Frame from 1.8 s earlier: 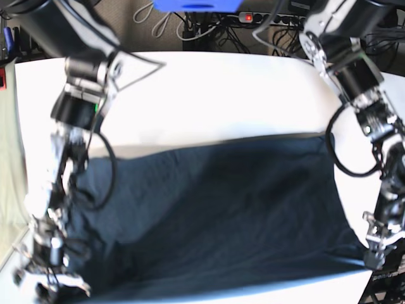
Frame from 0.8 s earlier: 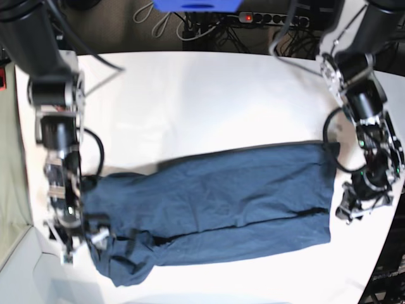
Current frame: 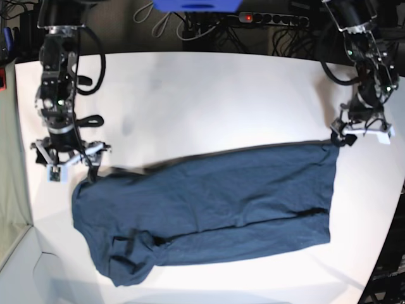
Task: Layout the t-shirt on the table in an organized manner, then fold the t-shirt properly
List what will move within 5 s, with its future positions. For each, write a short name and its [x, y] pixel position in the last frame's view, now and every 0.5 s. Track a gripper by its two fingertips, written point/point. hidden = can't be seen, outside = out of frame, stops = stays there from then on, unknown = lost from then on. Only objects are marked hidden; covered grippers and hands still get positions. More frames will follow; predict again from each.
dark blue t-shirt: [204, 210] [204, 210] [204, 210] [205, 210] [205, 209] [202, 203] [194, 193] [199, 204] [202, 203] stops
robot's left gripper: [352, 129]/[336, 147] [339, 150]/[321, 164] [321, 158]/[320, 159] [338, 181]/[337, 181] [338, 181]/[337, 182] [340, 195]/[339, 196] [339, 195]/[338, 195] [354, 215]/[352, 215] [361, 213]/[360, 213] [360, 207]/[359, 207] [356, 198]/[355, 199]
robot's right gripper: [92, 183]/[64, 181] [78, 161]/[51, 156] [81, 182]/[55, 175] [81, 197]/[59, 188] [92, 179]/[69, 171] [85, 159]/[84, 159] [60, 184]/[59, 184] [81, 217]/[80, 217] [95, 206]/[80, 205] [129, 165]/[112, 167] [168, 160]/[151, 164]

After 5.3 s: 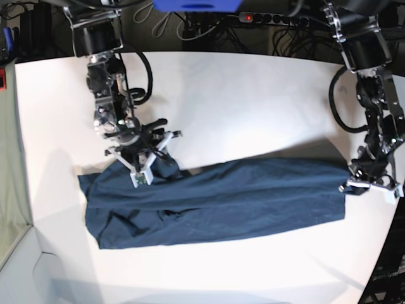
dark blue t-shirt: [205, 200] [209, 178] [201, 154] [200, 147] [200, 145] [200, 144] [200, 143] [200, 138] [201, 124] [202, 120] [202, 120]
robot's left gripper: [356, 193]/[355, 194] [356, 175]/[355, 176] [351, 132]/[349, 133] [348, 110]/[344, 111] [360, 99]/[342, 104] [394, 103]/[375, 112] [321, 106]/[303, 113] [329, 83]/[310, 87] [332, 92]/[311, 94] [340, 127]/[319, 130] [358, 139]/[341, 149]
robot's right gripper: [164, 157]/[153, 159] [135, 115]/[133, 115] [125, 73]/[123, 74] [129, 63]/[127, 64] [130, 55]/[124, 57] [115, 52]/[99, 56] [93, 126]/[91, 127] [98, 117]/[97, 117] [96, 85]/[95, 85] [95, 96]/[94, 96] [94, 116]/[93, 117]

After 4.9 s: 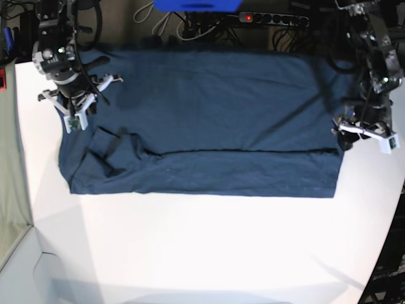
dark blue t-shirt: [202, 120] [202, 120] [202, 120] [202, 120] [202, 121] [202, 121] [202, 121] [202, 121] [202, 121] [202, 121] [206, 133]
robot's left gripper: [360, 140]/[342, 149] [347, 157]/[331, 167] [339, 157]/[323, 168] [334, 164]/[328, 168] [333, 174]/[332, 174] [338, 192]/[338, 192] [337, 193]/[337, 193] [337, 192]/[337, 193] [337, 192]/[337, 193] [337, 192]/[337, 193] [345, 233]/[344, 234]
robot's right gripper: [94, 113]/[93, 114] [94, 118]/[93, 118] [94, 118]/[93, 118] [94, 118]/[93, 118] [94, 123]/[93, 123] [103, 144]/[102, 144] [129, 138]/[117, 140] [136, 142]/[120, 145] [135, 141]/[118, 144] [126, 146]/[125, 146] [111, 219]/[109, 219]

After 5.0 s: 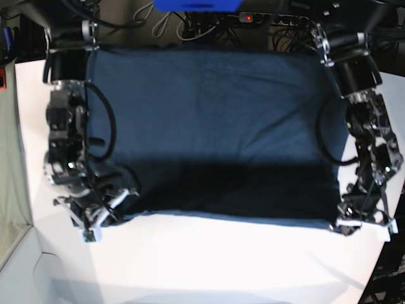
robot's left gripper: [345, 233]/[344, 234] [341, 223]/[340, 223] [340, 239]/[328, 246] [338, 219]/[321, 227] [313, 150]/[301, 154] [314, 150]/[314, 151] [318, 151]/[318, 151] [321, 148]/[321, 148] [323, 148]/[323, 148] stops
robot's right gripper: [111, 219]/[109, 219] [128, 232]/[127, 232] [144, 234]/[137, 239] [130, 229]/[108, 236] [134, 207]/[123, 210] [131, 206]/[130, 206] [94, 250]/[93, 251] [114, 229]/[113, 229] [153, 204]/[152, 204] [160, 205]/[159, 206] [104, 268]/[104, 268]

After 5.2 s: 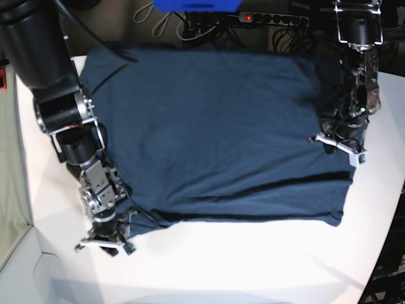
dark blue t-shirt: [212, 134] [213, 134] [216, 134] [218, 134] [219, 134] [219, 134] [219, 134] [220, 133] [225, 132] [231, 129] [232, 125]
robot's left gripper: [327, 147]/[326, 147] [329, 147]/[329, 147] [333, 146]/[333, 146] [333, 146]/[333, 146] [334, 146]/[333, 146] [334, 145]/[334, 145] [334, 145]/[334, 145] [336, 145]/[336, 145] [345, 138]/[345, 138] [341, 132]/[341, 132] [344, 124]/[344, 124]
robot's right gripper: [114, 255]/[114, 255] [117, 227]/[117, 227] [139, 205]/[139, 206] [163, 221]/[163, 222] [134, 276]/[134, 277] [158, 220]/[157, 221] [150, 215]/[150, 215] [124, 277]/[124, 277] [122, 222]/[121, 222] [155, 154]/[155, 155] [140, 157]/[139, 158]

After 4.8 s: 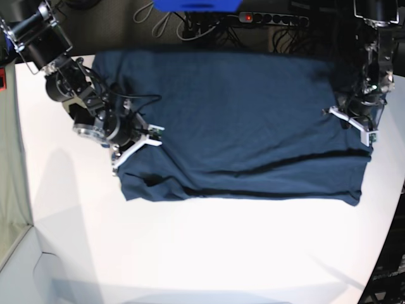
dark blue t-shirt: [233, 126] [232, 124] [232, 124] [229, 126] [228, 128] [220, 130] [210, 133] [203, 135] [201, 135] [203, 137] [218, 141]
robot's left gripper: [342, 125]/[342, 125] [344, 124]/[344, 124] [344, 124]/[344, 124] [344, 125]/[344, 125] [341, 136]/[341, 136] [347, 145]/[347, 145] [328, 184]/[327, 184] [323, 158]/[323, 158] [328, 118]/[328, 118] [326, 157]/[326, 157] [324, 177]/[324, 177]
robot's right gripper: [144, 144]/[143, 145] [150, 175]/[150, 176] [144, 222]/[143, 223] [136, 241]/[136, 241] [137, 188]/[137, 189] [118, 167]/[118, 167] [99, 209]/[99, 209] [91, 254]/[90, 254] [86, 185]/[85, 186] [94, 134]/[93, 134] [106, 111]/[105, 112]

